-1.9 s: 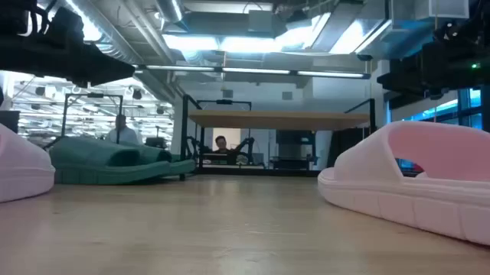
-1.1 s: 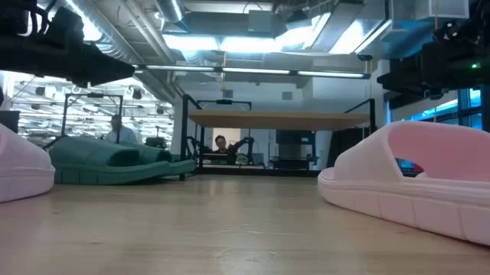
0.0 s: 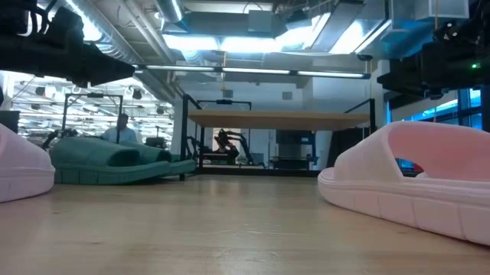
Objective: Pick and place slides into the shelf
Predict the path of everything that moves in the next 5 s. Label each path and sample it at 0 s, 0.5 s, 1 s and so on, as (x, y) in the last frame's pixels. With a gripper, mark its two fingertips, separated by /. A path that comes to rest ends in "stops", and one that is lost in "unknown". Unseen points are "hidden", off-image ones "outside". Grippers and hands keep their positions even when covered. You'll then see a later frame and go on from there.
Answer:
robot's right gripper: (377, 81)/(382, 86) (377, 81)/(382, 86) (377, 76)/(382, 83) (377, 82)/(382, 86) (377, 78)/(382, 84) (377, 79)/(382, 85) (377, 72)/(382, 74) (366, 2)/(365, 5) outside (408, 27)/(373, 48) (455, 153)/(410, 139)

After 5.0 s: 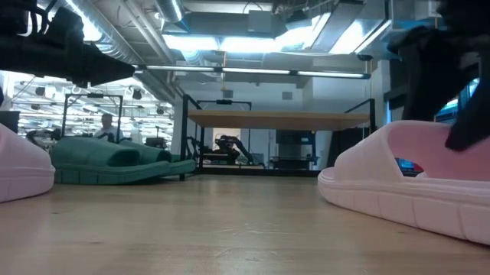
pink slide sandal: (420, 182) (416, 178) (398, 93) (320, 24) (297, 45) (302, 92) (308, 103) (307, 103) (302, 102) (296, 102) (296, 102)
robot's right gripper: (455, 153)/(410, 139) (425, 151)/(409, 143) (384, 101)/(384, 101) outside (298, 44)/(298, 44) (300, 86)/(300, 86) (305, 101)/(305, 101) (302, 102)/(304, 98) (298, 92)/(302, 84) (302, 86)/(307, 79) (324, 38)/(320, 45)

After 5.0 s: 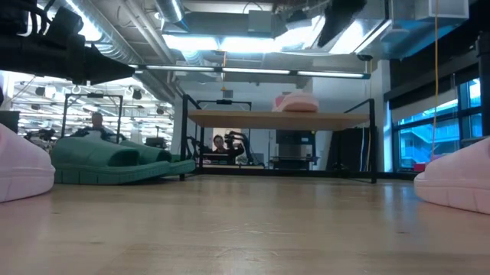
pink slide sandal: (465, 179) (465, 179) (465, 179) (450, 150) (425, 101) (400, 53) (296, 34) (256, 66) (252, 87) (254, 96) (258, 99)
robot's right gripper: (324, 38)/(320, 45) (407, 48)/(388, 60) outside/(481, 105) outside outside (388, 75)/(388, 75) (272, 25)/(272, 25) (254, 60)/(254, 60) (245, 88)/(245, 88) (255, 97)/(255, 97) (257, 104)/(257, 104)

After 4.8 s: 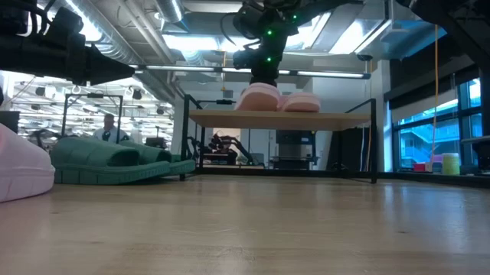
robot's right gripper: (257, 99)/(257, 99) (257, 109)/(257, 107) (257, 111)/(257, 106) (258, 111)/(258, 104) (262, 111)/(261, 105) (261, 111)/(260, 107) (261, 99)/(261, 97) (265, 97)/(265, 95) (267, 98)/(267, 96) (273, 100)/(273, 98) (273, 67)/(274, 67)

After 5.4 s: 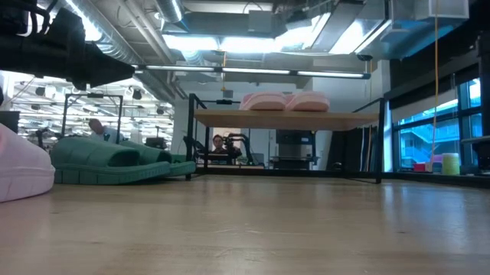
robot's left gripper: (132, 75)/(134, 71) (132, 75)/(134, 71) (133, 74)/(134, 70) (133, 73)/(134, 70) (133, 73)/(134, 70) (133, 73)/(134, 70) (133, 73)/(134, 70) (133, 73)/(134, 70) (133, 73)/(134, 70) (133, 73)/(134, 70) (128, 32)/(123, 28)
robot's right gripper: outside outside (341, 15)/(329, 23) (319, 46)/(312, 50) (312, 48)/(307, 52) (306, 59)/(302, 61) (308, 57)/(303, 59) (299, 74)/(295, 76) (292, 85)/(289, 86) (306, 80)/(302, 83) (312, 80)/(308, 83)

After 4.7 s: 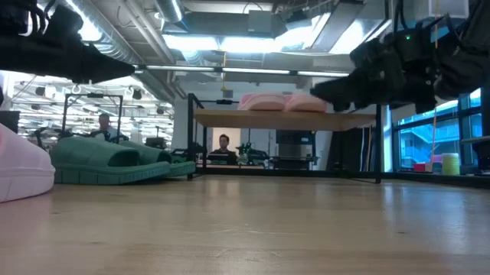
green slide sandal: (104, 163) (104, 163) (104, 163) (104, 163) (104, 163) (104, 163) (104, 163) (104, 163) (104, 163) (122, 165) (160, 168)
robot's left gripper: (133, 70)/(134, 68) (128, 23)/(121, 20) (148, 42)/(140, 39) (178, 11)/(169, 10) (217, 33)/(211, 34) (217, 49)/(210, 52) (135, 102)/(126, 109) (102, 85)/(92, 91) (77, 121)/(66, 132) (108, 146)/(99, 155) (187, 132)/(183, 138)

